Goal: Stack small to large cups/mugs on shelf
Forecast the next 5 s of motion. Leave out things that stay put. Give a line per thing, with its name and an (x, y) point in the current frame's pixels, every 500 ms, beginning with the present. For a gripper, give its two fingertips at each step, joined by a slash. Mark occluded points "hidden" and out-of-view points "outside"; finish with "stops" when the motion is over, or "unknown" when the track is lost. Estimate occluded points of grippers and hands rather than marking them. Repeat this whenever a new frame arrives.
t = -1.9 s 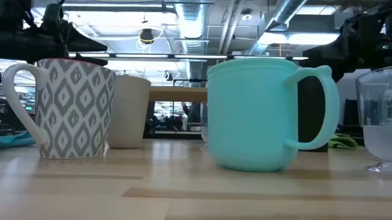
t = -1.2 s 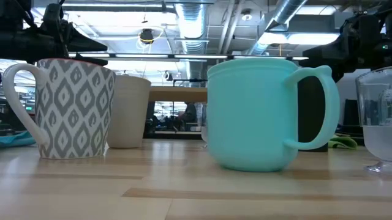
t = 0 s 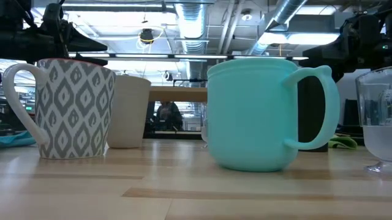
tall black cup: (312, 110) (312, 110) (312, 110) (312, 110) (312, 110) (312, 110) (312, 110) (312, 110) (313, 110) (313, 101) (281, 49)
robot's left gripper: (107, 63)/(107, 51) (107, 64)/(107, 50) (106, 64)/(107, 49) (106, 34)/(102, 16) (118, 1)/outside (114, 2)/outside (108, 9)/outside (105, 14)/outside stops
robot's right gripper: (302, 56)/(298, 65) (302, 56)/(298, 65) (302, 49)/(299, 65) (304, 17)/(302, 35) (297, 27)/(303, 35) (315, 55)/(319, 61) (299, 67)/(302, 73) (305, 87)/(305, 92) (305, 95)/(305, 98) (308, 95)/(308, 95) (279, 39)/(279, 39)

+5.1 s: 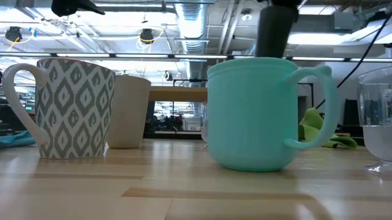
tall black cup: (273, 36) (240, 54) (238, 67) (234, 68) (233, 68) (233, 68) (233, 68) (233, 68) (227, 68) (209, 67) (194, 66)
robot's left gripper: (104, 15)/outside (104, 15)/outside (104, 15)/outside (105, 14)/outside (111, 8)/outside stops
robot's right gripper: (272, 35)/(272, 35) (241, 50)/(241, 50) (240, 61)/(240, 61) (237, 60)/(239, 61) (230, 56)/(233, 59) (248, 11)/(250, 16) (259, 35)/(260, 39) (252, 69)/(252, 69) (238, 76)/(238, 76) (219, 77)/(220, 78) (200, 76)/(200, 76)

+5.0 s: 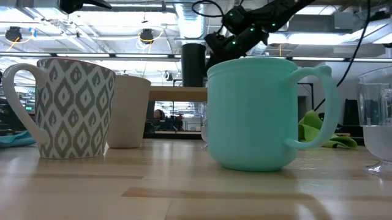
tall black cup: (194, 66) (192, 66) (188, 67) (184, 68) (180, 69) (176, 70) (174, 71) stops
robot's right gripper: (200, 76)/(200, 76) (217, 63)/(217, 63) (202, 66)/(202, 66) (188, 74)/(188, 75) (179, 75)/(179, 75) (186, 77)/(187, 77) (181, 68)/(182, 68) (203, 82)/(203, 82) (213, 61)/(213, 61) (214, 65)/(214, 65) (211, 68)/(211, 68)

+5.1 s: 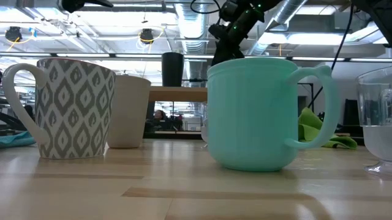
tall black cup: (172, 71) (172, 71) (172, 71) (171, 71) (166, 72) (162, 72) stops
robot's left gripper: (113, 7)/outside (113, 8)/outside (113, 9)/outside (113, 9)/outside (112, 9)/outside (113, 9)/outside (113, 9)/outside (113, 9)/outside (112, 9)/outside (116, 14)/outside (124, 24)/(135, 8)
robot's right gripper: (211, 66)/(211, 66) (207, 55)/(208, 56) (223, 40)/(223, 40) (195, 57)/(196, 57) (177, 68)/(177, 69) (173, 72)/(173, 73) (184, 75)/(184, 76) (201, 56)/(202, 56) (240, 23)/(240, 23) (271, 10)/(271, 11) (276, 21)/(276, 21)

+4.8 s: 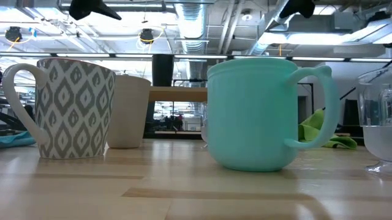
robot's left gripper: (121, 21)/(132, 4) (134, 23)/(146, 5) outside outside (136, 5)/outside (111, 9)/outside (98, 15)/outside (95, 18)/outside (94, 20)/outside (94, 21)/(98, 0) (95, 21)/(99, 2)
robot's right gripper: (279, 17)/(279, 18) (269, 24)/(269, 24) (268, 19)/(268, 20) outside (223, 5)/(223, 7) (249, 23)/(250, 28) (206, 27)/(213, 38) (158, 53)/(170, 61) (142, 75)/(156, 81) (143, 81)/(158, 87) (140, 79)/(154, 86)

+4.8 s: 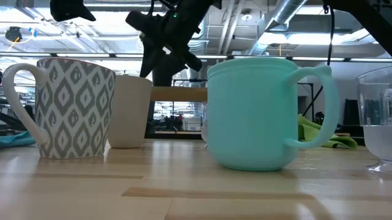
plain beige cup: (127, 112) (133, 111) (142, 89) (157, 54) (166, 55) (167, 59) (168, 62) stops
robot's right gripper: (142, 77)/(156, 84) (141, 92)/(153, 96) (150, 81)/(151, 81) (168, 41)/(169, 41) (176, 51)/(177, 51) (177, 55)/(178, 56) (176, 55)/(179, 56) (175, 54)/(178, 56) (174, 53)/(180, 57) (167, 42)/(174, 49) (193, 13)/(199, 20)

